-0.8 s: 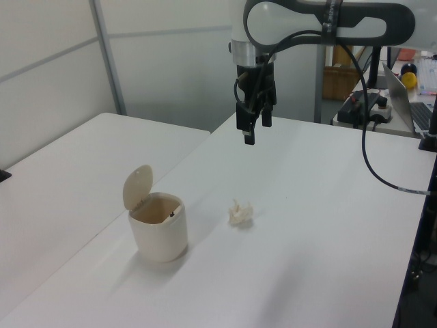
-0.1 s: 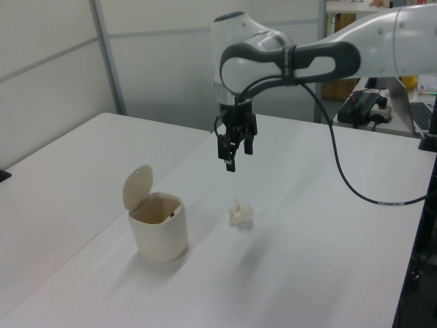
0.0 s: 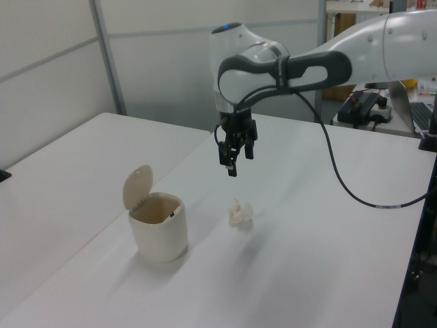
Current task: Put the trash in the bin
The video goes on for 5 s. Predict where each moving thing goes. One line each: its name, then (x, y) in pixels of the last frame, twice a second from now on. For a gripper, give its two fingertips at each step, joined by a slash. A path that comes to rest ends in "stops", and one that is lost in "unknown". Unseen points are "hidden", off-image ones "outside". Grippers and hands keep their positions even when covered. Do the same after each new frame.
crumpled white tissue: (240, 213) (240, 213) (240, 214) (243, 213) (235, 202) (198, 180) (162, 204) hidden hidden hidden hidden
gripper: (249, 158)/(233, 174) (251, 182)/(239, 200) (246, 207)/(241, 218) (244, 213)/(243, 213) (238, 203)/(238, 203) (199, 175)/(199, 176) (164, 177)/(162, 180) (176, 169)/(165, 185) (237, 166)/(225, 189) (267, 128)/(249, 145) (270, 121)/(251, 137)

